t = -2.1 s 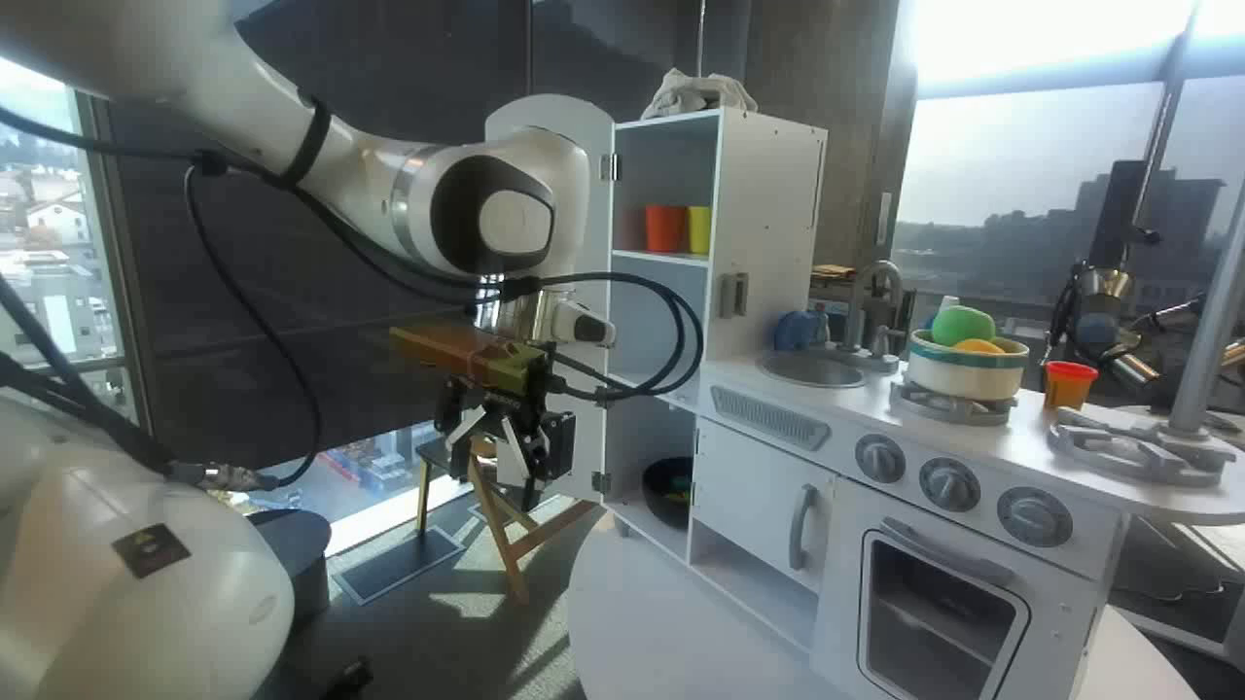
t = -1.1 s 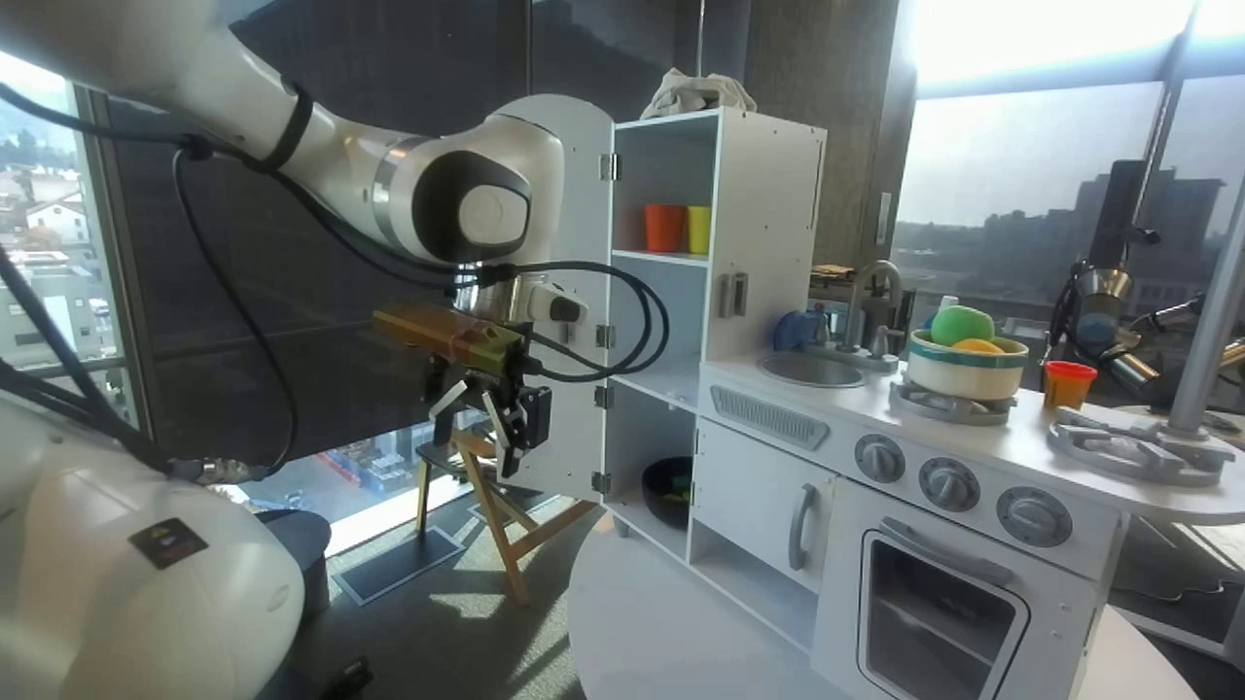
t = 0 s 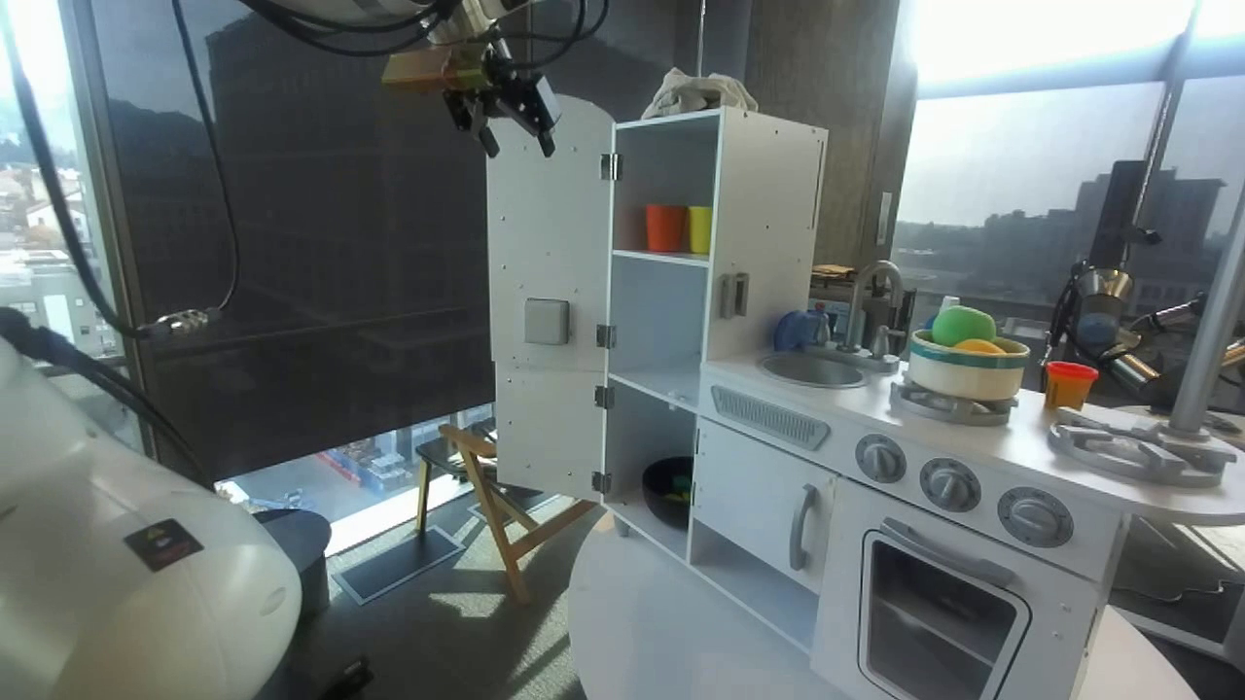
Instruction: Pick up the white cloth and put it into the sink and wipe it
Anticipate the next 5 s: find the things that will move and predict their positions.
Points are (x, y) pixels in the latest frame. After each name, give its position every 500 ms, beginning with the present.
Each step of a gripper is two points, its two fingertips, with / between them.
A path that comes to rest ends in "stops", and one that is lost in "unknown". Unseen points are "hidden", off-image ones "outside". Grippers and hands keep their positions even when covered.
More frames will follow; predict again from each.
white cloth: (698, 95) (698, 95) (698, 95) (698, 95) (698, 95) (698, 95) (698, 95) (698, 95) (704, 82) (711, 67) (732, 60)
gripper: (550, 154)/(498, 156) (579, 79)/(530, 90) (584, 80)/(536, 91) (613, 74)/(571, 84) (674, 55)/(635, 69) (690, 73)/(652, 88) (696, 86)/(670, 98) (685, 96)/(680, 98) (685, 62)/(682, 63) (699, 5)/(696, 5) outside

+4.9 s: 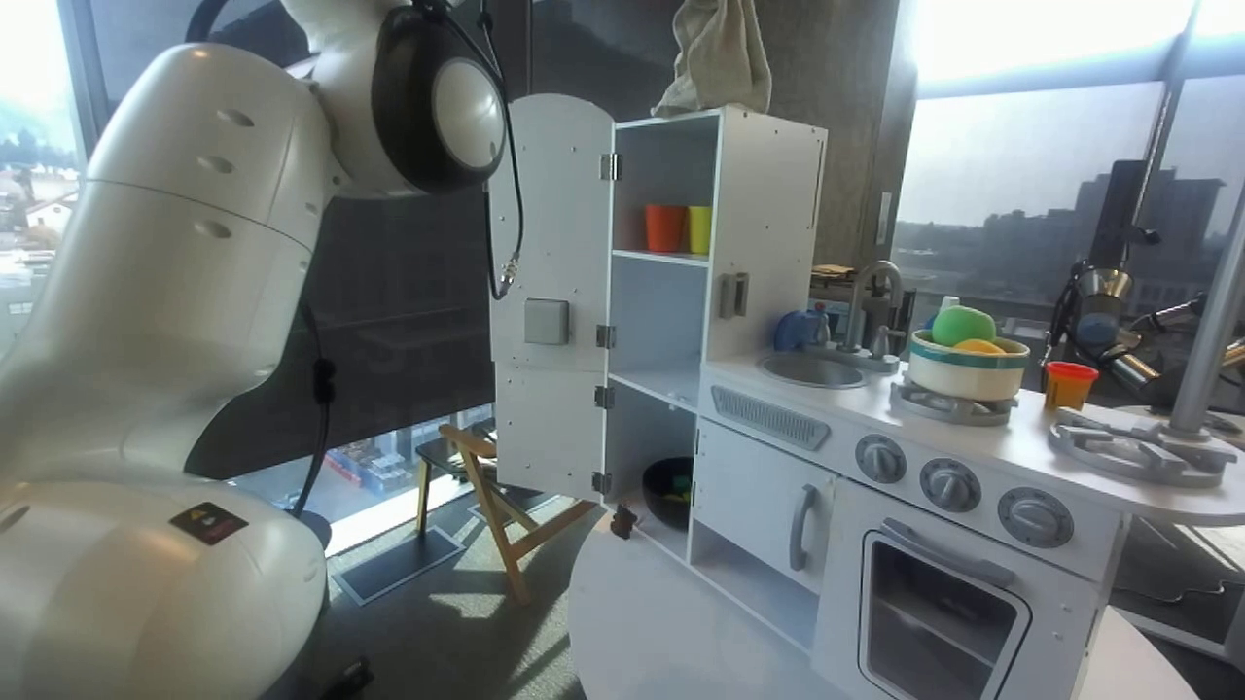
white cloth: (716, 56) (778, 71) (785, 114) (761, 161) (770, 183) (785, 219) (792, 246) (797, 266) (805, 288) (806, 308) (799, 327)
gripper: outside outside outside (772, 85)/(772, 84) (777, 114)/(776, 112) (806, 148)/(805, 147) (805, 187)/(804, 185) (838, 168)/(838, 165) (843, 203)/(843, 200) (805, 268)/(804, 266) (797, 299)/(792, 292)

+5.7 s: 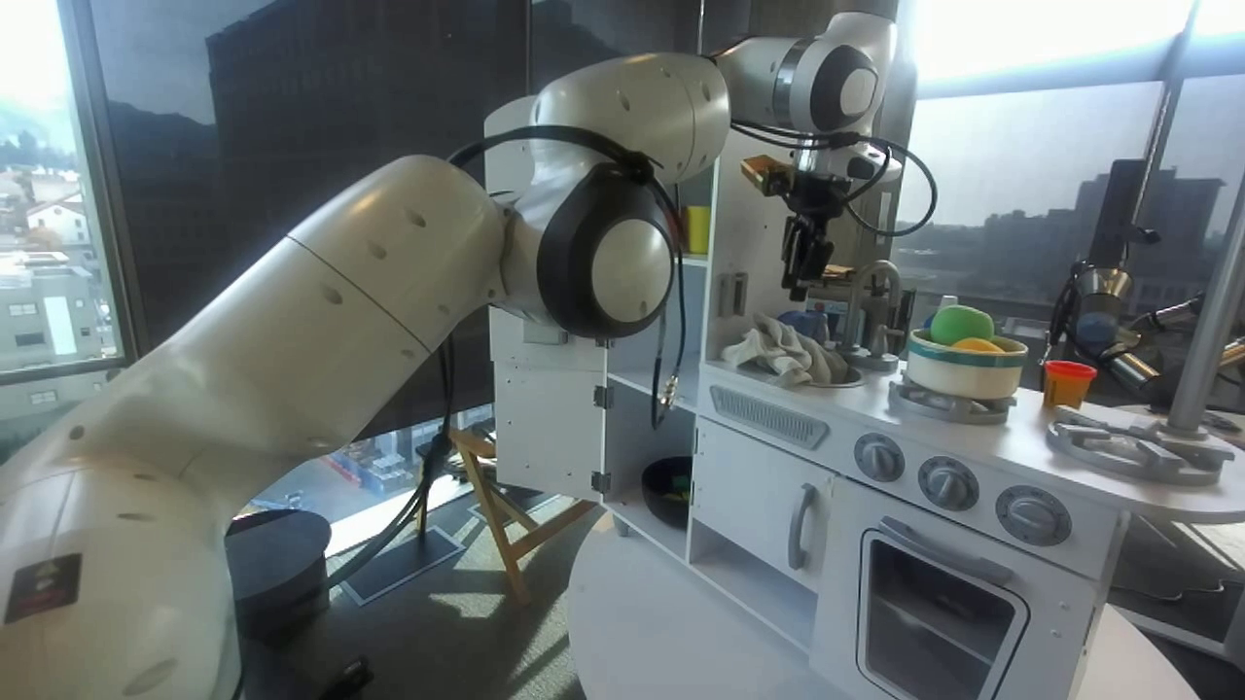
gripper: (799, 302)/(790, 290) (822, 322)/(803, 302) (841, 357)/(797, 333) (824, 354)/(771, 328) (818, 359)/(762, 335) (823, 366)/(766, 342) (826, 349)/(768, 332) (810, 356)/(755, 344) (811, 370)/(780, 364) (830, 382)/(825, 381) (823, 391)/(818, 390)

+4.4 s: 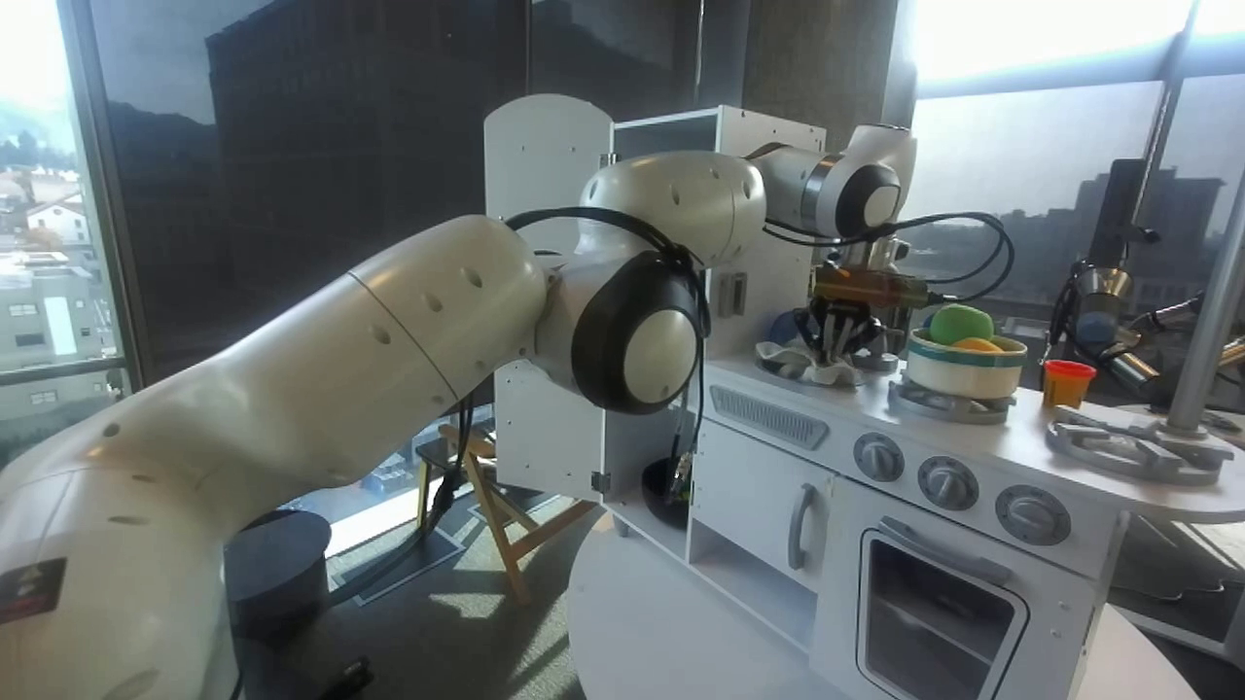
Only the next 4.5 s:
gripper: (828, 374)/(822, 373) (828, 393)/(823, 392) (787, 377)/(783, 376) (823, 366)/(818, 365) (863, 373)/(857, 373) (815, 396)/(810, 396) (793, 391)/(789, 390) (792, 366)/(787, 365) (806, 336)/(802, 335) (819, 333)/(795, 327)

